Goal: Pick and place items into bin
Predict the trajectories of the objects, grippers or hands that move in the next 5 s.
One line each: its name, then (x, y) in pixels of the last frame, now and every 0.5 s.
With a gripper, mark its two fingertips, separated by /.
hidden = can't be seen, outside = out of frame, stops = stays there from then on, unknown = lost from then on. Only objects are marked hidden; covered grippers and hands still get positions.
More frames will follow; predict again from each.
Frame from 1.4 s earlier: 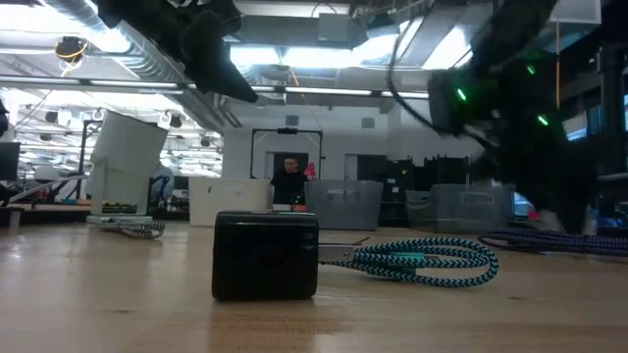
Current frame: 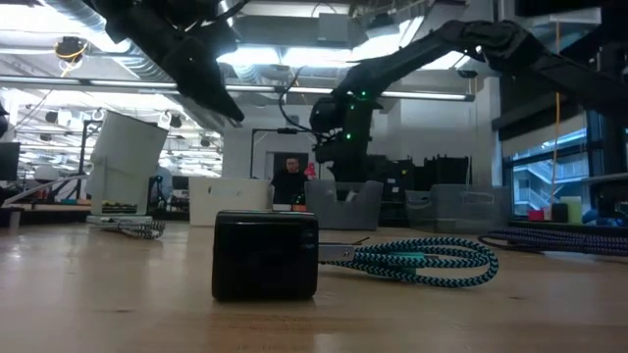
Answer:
purple braided cable: (567, 242) (567, 242) (567, 242) (567, 242) (567, 242) (567, 242) (567, 242) (567, 242) (548, 222) (491, 174) (418, 116)
robot's left gripper: (243, 119)/(243, 119) (242, 120)/(242, 120) (242, 121)/(242, 121) (262, 100)/(263, 98) (269, 83)/(274, 79) (268, 85)/(273, 82) (260, 99)/(263, 99) (258, 102)/(261, 102) (258, 102)/(261, 102) (263, 93)/(267, 93) (288, 33)/(291, 25)
robot's right gripper: (340, 202)/(346, 202) (336, 204)/(345, 205) (350, 159)/(355, 160) (397, 100)/(397, 100) (443, 105)/(444, 106) (510, 148)/(510, 148) (573, 189)/(584, 193) outside outside (437, 168)/(439, 168) (334, 71)/(335, 72)

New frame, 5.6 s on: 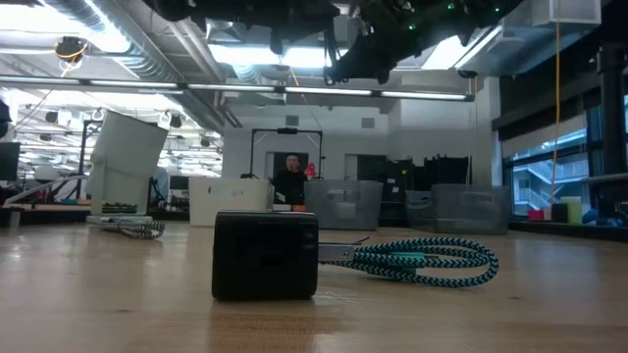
purple braided cable: (331, 47) (297, 73) (263, 99) (235, 131) (231, 177) (235, 188) stops
robot's left gripper: (334, 23)/(340, 12) (344, 26)/(344, 25) (329, 56)/(330, 55) (240, 134)/(241, 133) (241, 171)/(242, 170) (237, 181)/(242, 179) (230, 177)/(242, 173) (242, 129)/(250, 126) (259, 114)/(259, 114) (260, 112)/(260, 112) (268, 97)/(268, 97)
robot's right gripper: (327, 73)/(328, 74) (330, 79)/(330, 81) (333, 81)/(339, 89) (357, 106)/(368, 120) (357, 107)/(370, 121) (356, 107)/(370, 121) (356, 107)/(370, 121) (356, 107)/(370, 121) (350, 100)/(364, 117) (345, 108)/(362, 127) (342, 98)/(349, 119)

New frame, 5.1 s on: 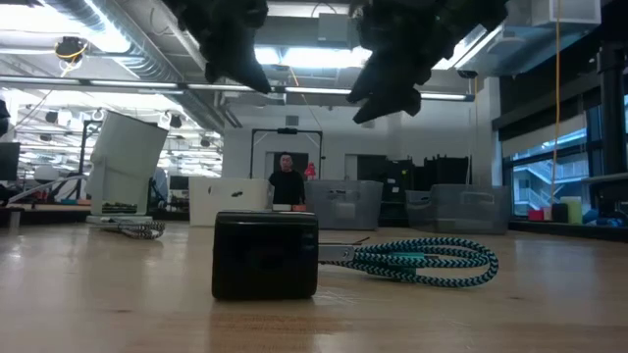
black and white braided cable: (129, 228) (129, 228) (129, 228) (129, 228) (129, 228) (156, 205) (182, 181) hidden hidden hidden hidden
robot's left gripper: (268, 94)/(268, 94) (223, 89)/(223, 89) (160, 81)/(160, 81) (130, 124)/(119, 123) (155, 185)/(137, 185) (131, 238)/(113, 239) (197, 188)/(197, 188) (247, 115)/(248, 114) (243, 173)/(245, 172) (237, 179)/(246, 176) (243, 149)/(251, 146)
robot's right gripper: (348, 102)/(354, 122) (416, 147)/(416, 157) (407, 142)/(407, 153) (395, 156)/(396, 165) (402, 171)/(402, 180) (399, 169)/(403, 179) (376, 161)/(383, 172) (362, 153)/(372, 166) stops

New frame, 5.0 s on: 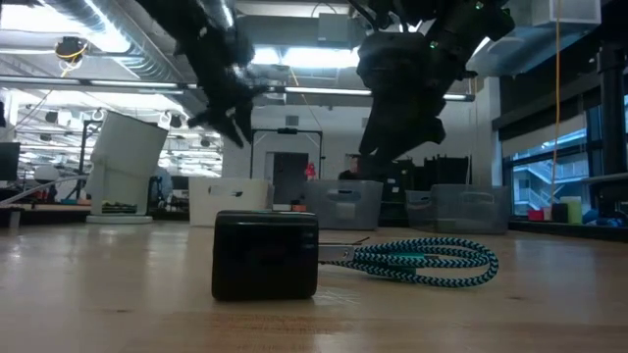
flat white box: hidden hidden hidden hidden (10, 245) (43, 242) (97, 237) (141, 232) stops
robot's left gripper: (243, 149)/(251, 146) (252, 97)/(252, 97) (102, 75)/(102, 75) outside outside (43, 241)/(43, 240) (152, 185)/(152, 185) (142, 117)/(142, 117) (60, 171)/(61, 170) (70, 213)/(75, 212) (74, 218)/(95, 214)
robot's right gripper: (361, 155)/(373, 167) (359, 153)/(370, 165) (326, 120)/(334, 137) (316, 123)/(322, 143) (317, 121)/(322, 142) (311, 125)/(318, 147) (295, 145)/(306, 167) (258, 113)/(269, 134) (213, 164)/(228, 188) (205, 161)/(220, 185) (206, 173)/(219, 195)

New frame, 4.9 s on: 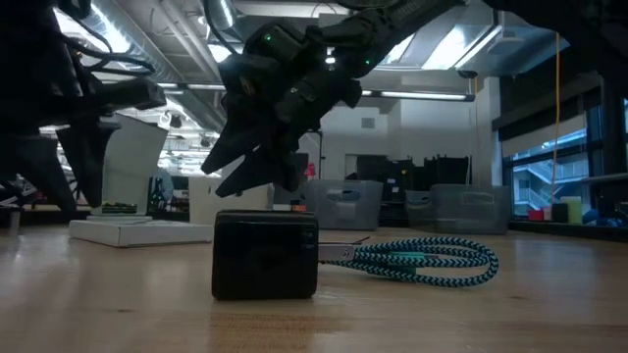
flat white box: (141, 232) (147, 232) (128, 234) (115, 235) (132, 224) (156, 213) (166, 214) (228, 193) (318, 153) (402, 137) (447, 167)
robot's left gripper: (75, 212)/(95, 208) (80, 231)/(92, 229) (75, 235)/(77, 235) (83, 234)/(83, 234) (86, 232)/(87, 232) (86, 236)/(87, 236) (97, 233)/(97, 233) (136, 176)/(137, 176) (196, 123)/(196, 123) (236, 124)/(236, 124) (236, 129)/(236, 129)
robot's right gripper: (205, 169)/(219, 191) (204, 179)/(219, 202) (186, 210)/(204, 239) (160, 193)/(179, 228) (151, 198)/(170, 227) (156, 183)/(171, 209) (167, 194)/(174, 209) (222, 173)/(225, 180) (310, 130)/(312, 134) (395, 105)/(397, 108) (448, 154)/(452, 155)

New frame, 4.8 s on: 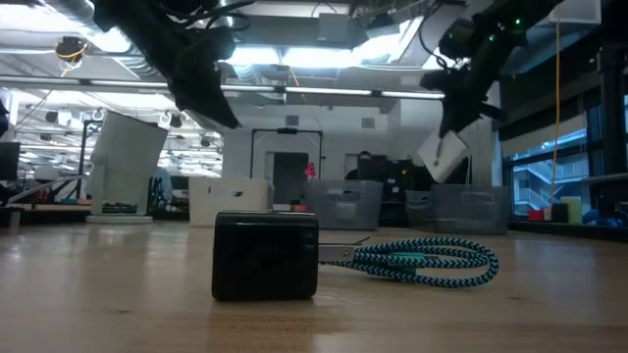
flat white box: (444, 154) (453, 186) (461, 204) (467, 219) stops
teal braided cable: (378, 261) (378, 261) (378, 261) (378, 261) (378, 261) (378, 261) (378, 261) (378, 261) (378, 261) (351, 198) (318, 120)
robot's left gripper: (236, 127)/(236, 127) (235, 129)/(236, 129) (236, 129)/(236, 129) (236, 128)/(236, 128) (243, 122)/(243, 122) (266, 82)/(266, 82) (266, 99)/(266, 99) (273, 144)/(262, 142) (282, 213)/(251, 211) (257, 258)/(250, 259) (303, 122)/(303, 122)
robot's right gripper: (439, 136)/(442, 138) (447, 178)/(450, 179) (447, 172)/(457, 175) (448, 153)/(462, 157) (445, 75)/(449, 85) (477, 121)/(477, 122) (501, 159)/(501, 160) (507, 160)/(507, 161) stops

